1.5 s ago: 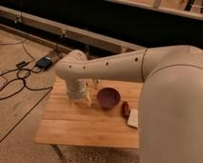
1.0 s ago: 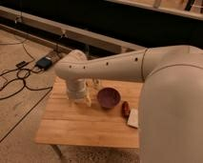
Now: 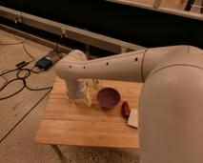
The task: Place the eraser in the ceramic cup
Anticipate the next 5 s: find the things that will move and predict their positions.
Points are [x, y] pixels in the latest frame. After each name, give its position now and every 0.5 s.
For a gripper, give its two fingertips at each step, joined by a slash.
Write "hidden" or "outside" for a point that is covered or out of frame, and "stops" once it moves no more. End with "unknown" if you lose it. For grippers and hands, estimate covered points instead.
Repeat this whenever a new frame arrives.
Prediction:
robot's right gripper: [70, 107]/[90, 105] [70, 107]/[90, 105] [70, 107]/[90, 105] [70, 107]/[90, 105] [71, 106]/[91, 104] [74, 98]/[92, 93] [74, 87]/[90, 81] [72, 81]/[87, 75] [71, 80]/[86, 74] [72, 81]/[85, 75] [72, 83]/[86, 77]

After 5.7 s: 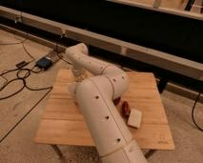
black and orange eraser: [80, 80] [80, 80] [81, 80] [81, 79] [80, 78] [79, 76] [78, 74] [78, 75] [75, 80] [73, 82] [72, 82]
robot's right gripper: [73, 85]/[86, 79] [75, 85]/[87, 80] [75, 86]/[87, 80] [80, 85]/[84, 82] [82, 81]/[82, 81] [80, 77]/[81, 76] [79, 74]/[80, 73] [81, 78]/[82, 78] [78, 83]/[80, 83] [75, 88]/[76, 87] [74, 85]/[75, 84]

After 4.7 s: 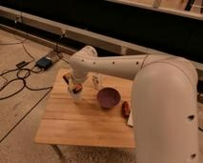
black and orange eraser: [73, 83] [72, 82] [71, 82] [71, 81] [74, 78] [76, 76] [75, 76] [74, 76] [69, 79] stops
robot's right gripper: [75, 87]/[76, 86] [73, 85]/[74, 84] [72, 85]/[73, 84] [73, 84]/[74, 84] [77, 82]/[78, 81] [80, 79]/[81, 78] [80, 79]/[80, 78] [78, 79]/[78, 78] [73, 82]/[74, 81] [70, 83]/[71, 83] [72, 83]/[73, 83]

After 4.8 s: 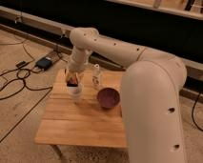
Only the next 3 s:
black and orange eraser: [72, 78] [66, 78] [63, 78] [62, 77] [63, 76] [65, 76] [66, 75]
robot's right gripper: [73, 83]/[74, 83] [66, 84]/[68, 84] [64, 84]/[65, 84] [63, 83]/[65, 84] [62, 78]/[63, 80] [65, 79]/[66, 80] [65, 79]/[65, 81]

